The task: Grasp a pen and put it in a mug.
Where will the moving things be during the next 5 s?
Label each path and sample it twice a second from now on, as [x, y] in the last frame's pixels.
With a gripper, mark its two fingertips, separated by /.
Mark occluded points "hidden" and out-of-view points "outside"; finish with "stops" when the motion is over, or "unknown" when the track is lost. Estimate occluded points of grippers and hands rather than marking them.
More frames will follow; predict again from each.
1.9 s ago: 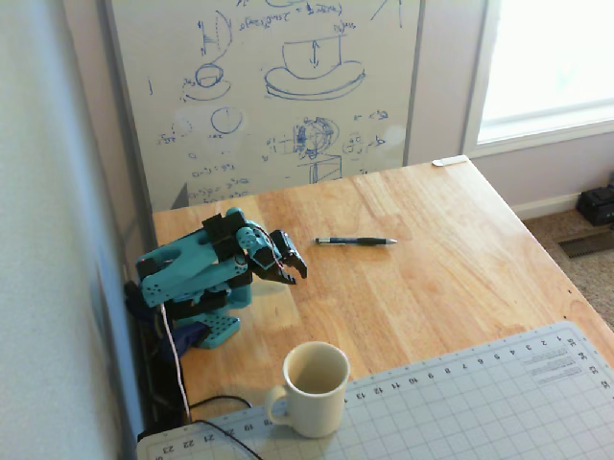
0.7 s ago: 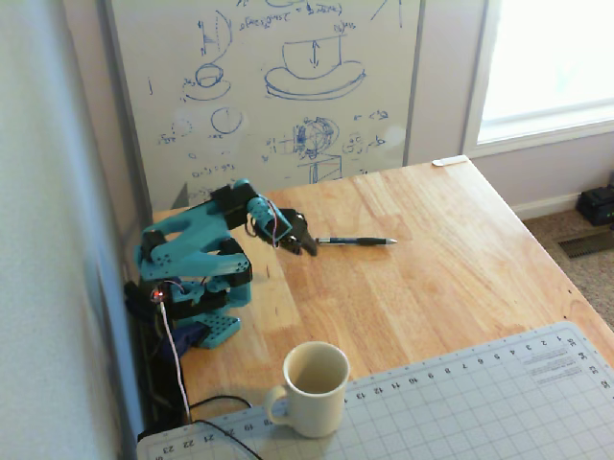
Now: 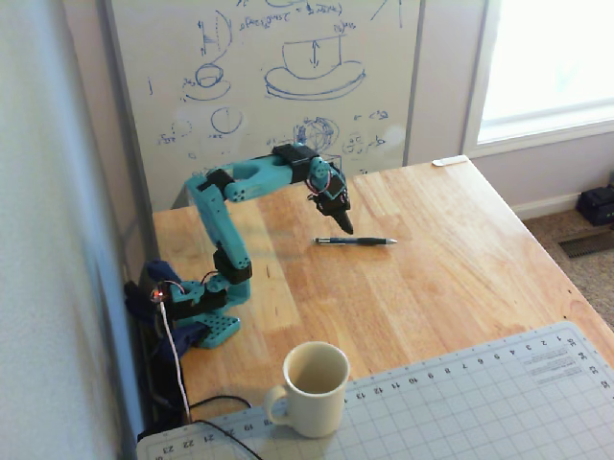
black pen: [356, 241] [356, 241] [356, 239] [356, 236] [356, 235] [356, 238] [356, 239] [356, 238] [358, 228] stops
gripper: [351, 211]/[354, 227] [364, 221]/[365, 237] [361, 232]/[362, 247] [360, 231]/[361, 231] [360, 231]/[360, 231] [367, 230]/[367, 245] [378, 223]/[379, 240] [378, 224]/[380, 238] [379, 233]/[381, 239] [378, 235]/[381, 243] [381, 239]/[384, 251]

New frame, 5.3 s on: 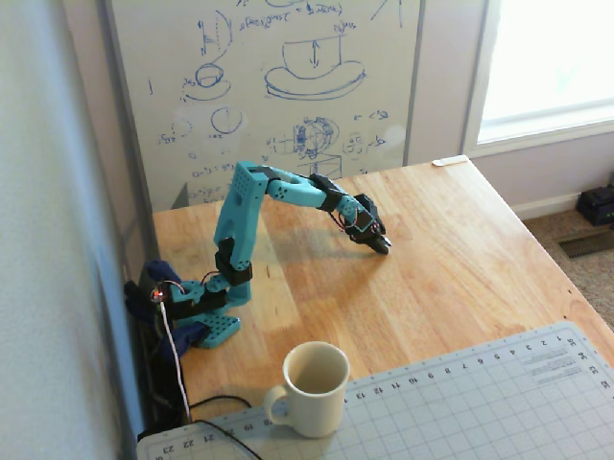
black pen: [361, 228] [361, 228] [361, 228] [363, 227] [361, 225] [355, 227] [349, 228] [352, 220] [381, 208] [365, 235] [346, 267]
gripper: [383, 239]/[385, 251] [386, 237]/[384, 250] [382, 233]/[381, 246] [388, 231]/[388, 243] [389, 230]/[389, 237] [388, 233]/[388, 236] [378, 231]/[378, 234] [378, 202]/[380, 205] [417, 172]/[419, 175] [401, 170]/[400, 172] [352, 226]/[349, 227]

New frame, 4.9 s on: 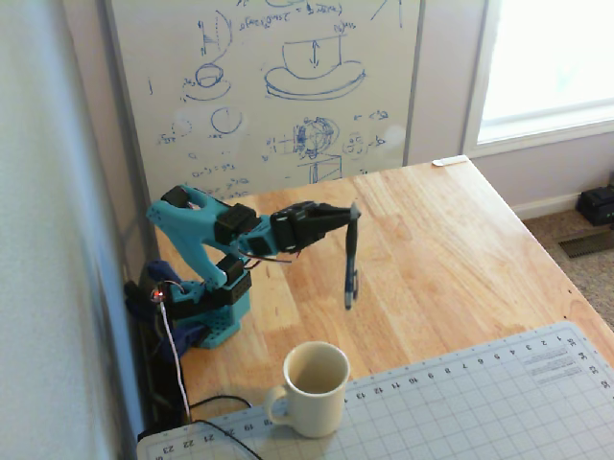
black pen: [351, 257] [327, 307] [329, 328] [329, 355] [329, 378] stops
gripper: [358, 215]/[355, 217] [340, 271]/[336, 272] [343, 298]/[339, 299] [346, 300]/[334, 303] [389, 252]/[388, 248] [366, 255]/[370, 251] [322, 256]/[326, 254] [308, 278]/[311, 276] [302, 288]/[305, 286] stops

